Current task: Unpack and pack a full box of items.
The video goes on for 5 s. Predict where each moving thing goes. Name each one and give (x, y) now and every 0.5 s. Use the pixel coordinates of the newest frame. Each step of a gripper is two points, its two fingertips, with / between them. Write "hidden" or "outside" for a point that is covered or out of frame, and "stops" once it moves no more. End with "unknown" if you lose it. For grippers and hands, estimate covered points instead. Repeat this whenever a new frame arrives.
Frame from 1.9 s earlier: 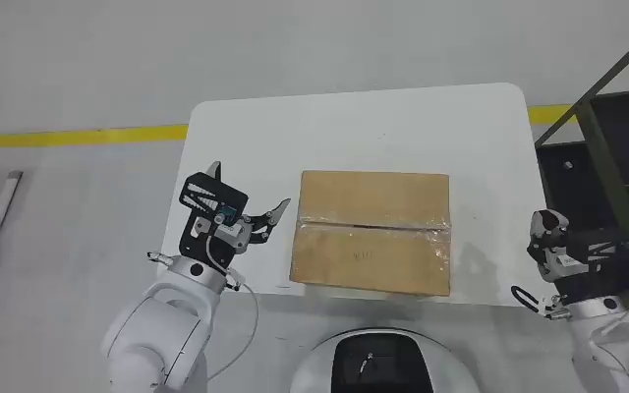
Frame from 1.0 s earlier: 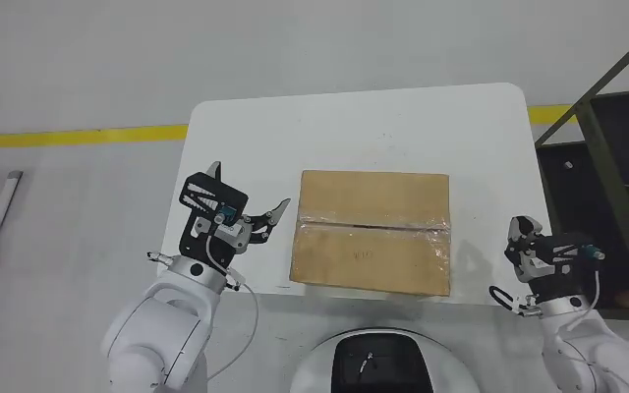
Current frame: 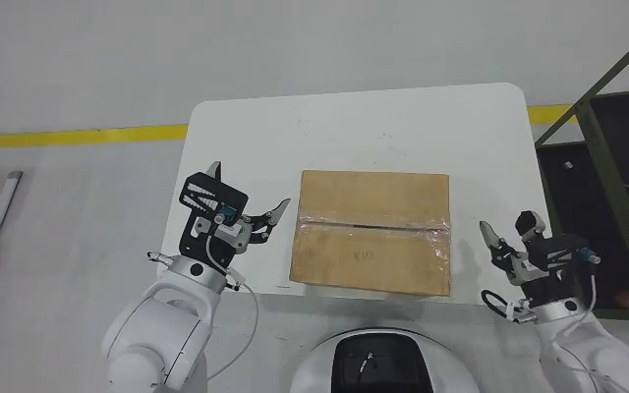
brown cardboard box: (371, 233) (363, 231) (356, 230) stops
clear packing tape strip: (374, 225) (365, 224) (358, 223) stops
robot's left gripper: (213, 164)/(292, 204) (213, 164)/(292, 204) (214, 164)/(292, 204) (213, 164)/(292, 204) (239, 133)/(316, 181) (311, 123)/(376, 185) (352, 146)/(407, 217) (415, 187)/(453, 267) (408, 196)/(439, 268) (408, 213)/(422, 249) (397, 212)/(408, 242)
robot's right gripper: (478, 226)/(529, 214) (433, 233)/(469, 220) (429, 218)/(429, 218) (524, 192)/(525, 192) (524, 193)/(524, 192) (524, 193)/(524, 192) (502, 205)/(502, 205) (499, 205)/(500, 205) (496, 207)/(496, 207) stops

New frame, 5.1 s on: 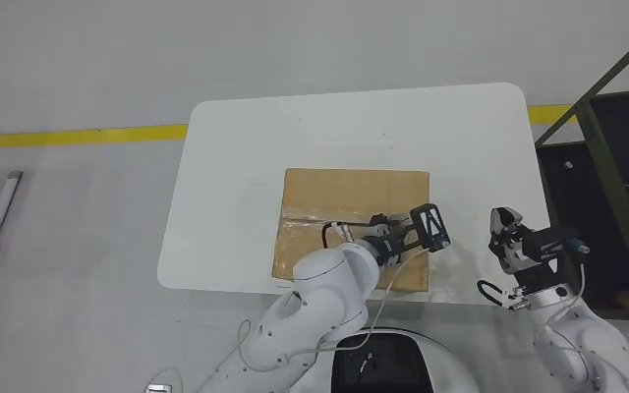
clear packing tape strip: (355, 223) (327, 217) (300, 210) (263, 208) (244, 211) (232, 215) (223, 212) (226, 214) (224, 213) (218, 211) (248, 217)
robot's left gripper: (396, 213)/(406, 239) (382, 209)/(382, 210) (269, 185)/(269, 185) (204, 192)/(205, 192) (178, 204)/(199, 204) (121, 227)/(186, 219) (112, 222)/(172, 208) (138, 217)/(194, 206) (116, 212)/(176, 204) (97, 194)/(162, 188) (79, 187)/(148, 182)
robot's right gripper: (494, 209)/(494, 208) (492, 210)/(493, 210) (482, 211)/(483, 211) (485, 210)/(486, 210) (487, 210)/(487, 209) (484, 209)/(485, 209) (481, 207)/(482, 206) (425, 211)/(425, 210) (411, 218)/(412, 218) (414, 214)/(415, 213) (416, 210)/(417, 209)

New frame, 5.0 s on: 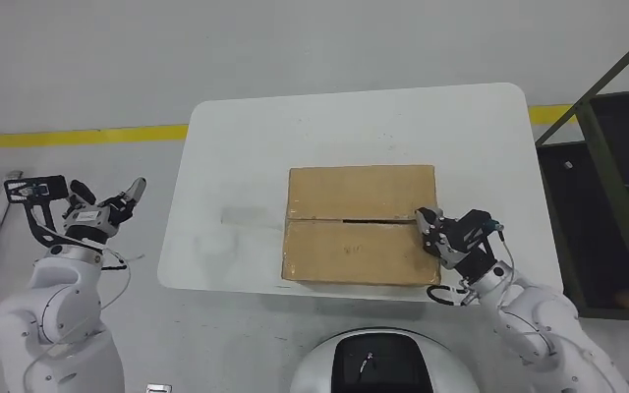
brown cardboard box: (361, 226) (363, 225) (363, 225) (363, 225) (363, 221) (357, 207) (357, 200) (357, 191) stops
robot's left gripper: (79, 187)/(148, 182) (195, 157)/(259, 176) (336, 167)/(388, 223) (340, 175)/(373, 235) (329, 160)/(357, 215) (336, 146)/(348, 172) (333, 72)/(353, 140) (348, 56)/(361, 124) (355, 73)/(365, 136) (338, 66)/(374, 128) (305, 128)/(357, 187)
robot's right gripper: (416, 210)/(417, 209) (433, 199)/(451, 188) (489, 190)/(532, 176) (493, 195)/(541, 182) (489, 199)/(535, 186) (485, 198)/(531, 184) (483, 200)/(529, 186) (484, 200)/(530, 186) (486, 200)/(532, 186) (481, 201)/(524, 181) (451, 262)/(483, 207)

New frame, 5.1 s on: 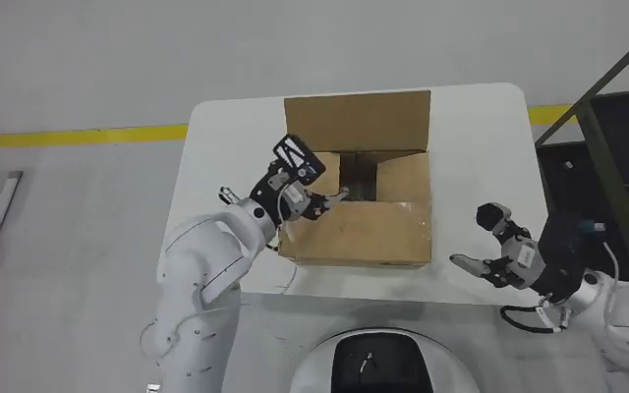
robot's left gripper: (296, 142)/(348, 200) (286, 155)/(340, 210) (286, 155)/(340, 210) (286, 155)/(340, 210) (286, 155)/(340, 210) (286, 155)/(340, 210) (286, 155)/(340, 210) (286, 155)/(340, 210) (286, 155)/(340, 210) (286, 155)/(340, 210) (271, 145)/(329, 196)
robot's right gripper: (451, 262)/(483, 207) (438, 233)/(470, 188) (420, 195)/(433, 180) (416, 209)/(429, 195) (409, 234)/(424, 212) (397, 253)/(406, 234) (388, 252)/(389, 250) (408, 227)/(408, 226) (420, 220)/(420, 219) (428, 214)/(428, 214) (425, 217)/(425, 217)

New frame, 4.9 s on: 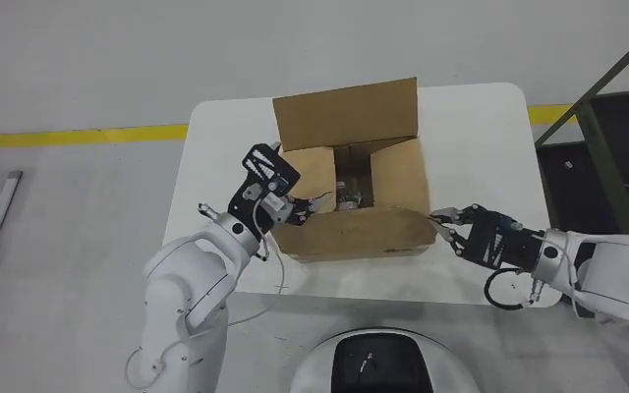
brown cardboard box: (353, 186) (358, 194) (361, 199) (361, 199) (356, 192) (357, 191) (361, 196) (363, 205) (364, 206) (361, 207) (354, 210)
plastic bottle with blue label: (345, 215) (348, 224) (350, 230) (350, 230) (354, 224) (357, 224) (358, 224) (358, 224) (358, 224) (355, 224) (348, 226)
robot's left gripper: (274, 145)/(334, 199) (299, 155)/(347, 206) (297, 160)/(345, 214) (298, 159)/(346, 215) (295, 154)/(343, 212) (320, 169)/(360, 235) (342, 195)/(373, 271) (326, 198)/(363, 268) (311, 197)/(351, 262) (311, 197)/(351, 262) (304, 194)/(347, 256)
robot's right gripper: (427, 216)/(427, 215) (420, 227)/(427, 212) (420, 250)/(443, 197) (425, 237)/(425, 235) (427, 228)/(427, 228) (432, 225)/(434, 221) (480, 224)/(510, 164) (419, 250)/(425, 236) (418, 257)/(418, 257) (475, 204)/(476, 204) (416, 244)/(417, 243)

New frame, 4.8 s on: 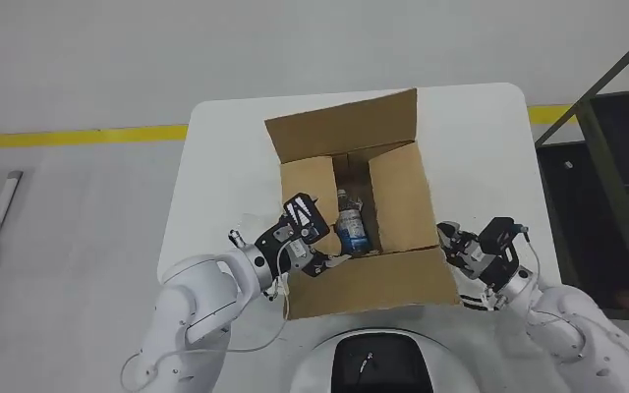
brown cardboard box: (357, 208) (349, 212) (345, 214) (345, 214) (346, 214) (349, 214) (352, 214) (371, 214) (366, 213) stops
plastic bottle with blue label: (351, 225) (343, 227) (338, 228) (338, 228) (338, 228) (340, 227) (342, 226) (358, 225) stops
robot's left gripper: (310, 197)/(351, 262) (297, 187)/(346, 242) (298, 188)/(347, 243) (300, 182)/(347, 229) (287, 183)/(326, 221) (306, 195)/(312, 199) (304, 188)/(311, 191) (297, 182)/(308, 186) (225, 165)/(289, 189) (208, 173)/(267, 193) (211, 173)/(271, 193)
robot's right gripper: (433, 227)/(433, 227) (426, 237)/(426, 237) (458, 216)/(458, 216) (473, 218)/(473, 218) (476, 219)/(476, 219) (456, 213)/(457, 213) (432, 213)/(432, 213) (417, 215)/(417, 215) (420, 210)/(420, 209) (422, 209)/(422, 209) (426, 203)/(426, 203)

